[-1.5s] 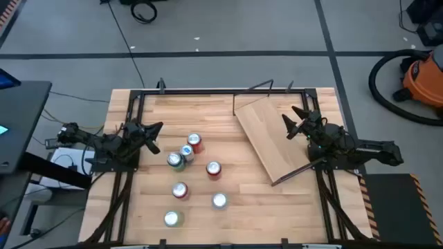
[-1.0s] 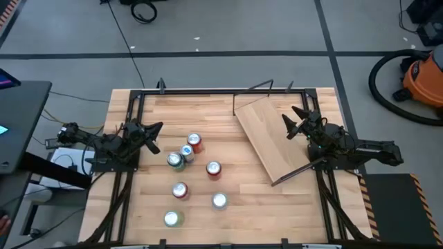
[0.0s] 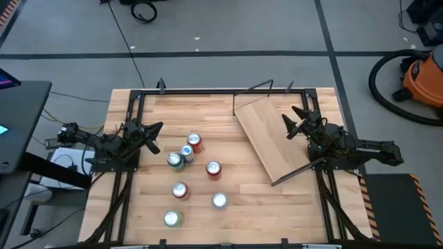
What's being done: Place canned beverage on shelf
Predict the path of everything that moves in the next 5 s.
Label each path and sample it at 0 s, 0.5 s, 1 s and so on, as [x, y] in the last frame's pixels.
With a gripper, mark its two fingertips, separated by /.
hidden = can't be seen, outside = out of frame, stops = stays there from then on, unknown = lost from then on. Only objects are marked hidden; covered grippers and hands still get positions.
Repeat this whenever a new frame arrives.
robot's left gripper: [162, 123]/[163, 124] [162, 123]/[163, 124] [162, 123]/[163, 124] [162, 123]/[162, 123] [164, 128]/[164, 129] [163, 126]/[164, 129] [167, 128]/[169, 136] [177, 127]/[180, 136] [178, 122]/[182, 132] [175, 113]/[181, 122] [177, 113]/[182, 122]
robot's right gripper: [282, 114]/[292, 106] [282, 114]/[292, 106] [282, 114]/[292, 106] [283, 114]/[292, 106] [287, 108]/[294, 103] [287, 108]/[295, 102] [283, 115]/[289, 106] [274, 121]/[279, 110] [247, 132]/[253, 118] [226, 140]/[232, 124] [217, 160]/[218, 143]

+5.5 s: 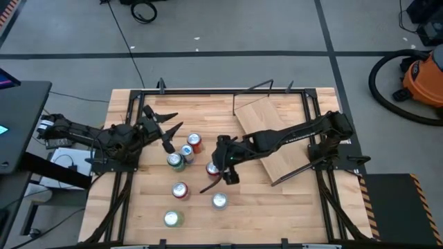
silver can: [219, 202] [219, 202] [219, 202] hidden hidden hidden hidden hidden hidden hidden [253, 120]
robot's left gripper: [178, 114]/[183, 122] [179, 115]/[184, 123] [180, 121]/[185, 129] [175, 115]/[181, 123] [169, 102]/[176, 110] [168, 101]/[176, 108] [168, 101]/[176, 108] [168, 101]/[176, 108] [175, 106]/[181, 115] [180, 112]/[184, 122] [188, 123]/[191, 133]
robot's right gripper: [216, 175]/[212, 156] [215, 179]/[208, 159] [214, 190]/[205, 172] [218, 208]/[210, 188] [217, 211]/[211, 191] [223, 212]/[216, 194] [222, 209]/[216, 194] [229, 201]/[223, 185] [238, 174]/[233, 157] [249, 148]/[248, 132] [251, 130]/[252, 115]

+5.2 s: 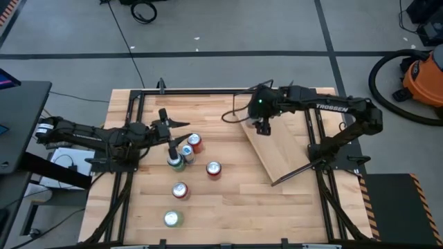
silver can: [253, 120] [254, 116] [257, 113] [263, 106] [265, 102] [267, 106] [267, 106] [267, 107] [267, 107] [267, 107] hidden
robot's left gripper: [190, 124]/[193, 133] [188, 121]/[192, 130] [188, 116]/[191, 126] stops
robot's right gripper: [253, 124]/[254, 109] [255, 121]/[254, 106] [257, 118]/[254, 105] [263, 110]/[262, 97] [266, 106]/[264, 93] [267, 109]/[266, 96] [267, 109]/[267, 95] [267, 110]/[267, 96] [267, 113]/[265, 97] [265, 110]/[263, 93] [252, 118]/[251, 100]

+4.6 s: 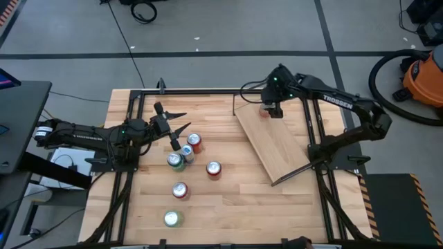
robot's right gripper: [263, 110]/[262, 92] [248, 121]/[247, 103] [236, 146]/[234, 127] [221, 170]/[217, 150] [208, 181]/[203, 161] [203, 181]/[197, 161] [210, 179]/[203, 161] [213, 181]/[206, 163] [211, 175]/[207, 160] [215, 163]/[212, 148] [218, 152]/[218, 137]

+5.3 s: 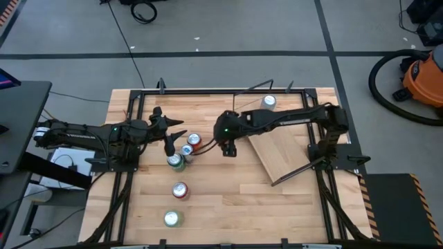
red can: hidden [235, 125] [244, 120] [247, 118] [249, 116] [249, 115] stops
robot's right gripper: [219, 144]/[219, 129] [231, 131]/[235, 115] [239, 123]/[244, 109] [244, 121]/[248, 107] [244, 117]/[249, 104] [245, 118]/[251, 103] [243, 115]/[249, 100] [236, 122]/[240, 104] [236, 132]/[241, 116] [239, 132]/[244, 116] [229, 135]/[233, 119]

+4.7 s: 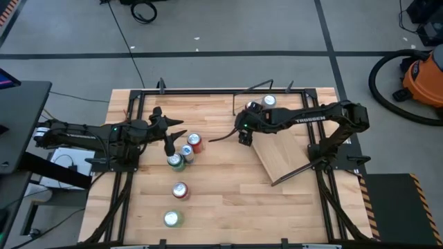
red can: [195, 143] [195, 143] [195, 143] [195, 143] [195, 143] [195, 143] [195, 143] [195, 143] [197, 145] [200, 147] [202, 149]
robot's left gripper: [184, 122]/[187, 130] [184, 122]/[187, 130] [184, 122]/[187, 130] [183, 125]/[186, 133] [181, 125]/[184, 134] [181, 126]/[185, 134] [181, 123]/[185, 131] [185, 123]/[189, 130] [187, 131]/[190, 138] [192, 132]/[194, 139] [195, 133]/[197, 141]
robot's right gripper: [239, 131]/[244, 115] [222, 138]/[226, 121] [205, 151]/[207, 133] [201, 156]/[202, 139] [199, 150]/[200, 133] [199, 148]/[200, 131] [197, 152]/[197, 135] [204, 151]/[204, 134] [209, 149]/[210, 133] [207, 153]/[208, 136] [203, 156]/[204, 139]

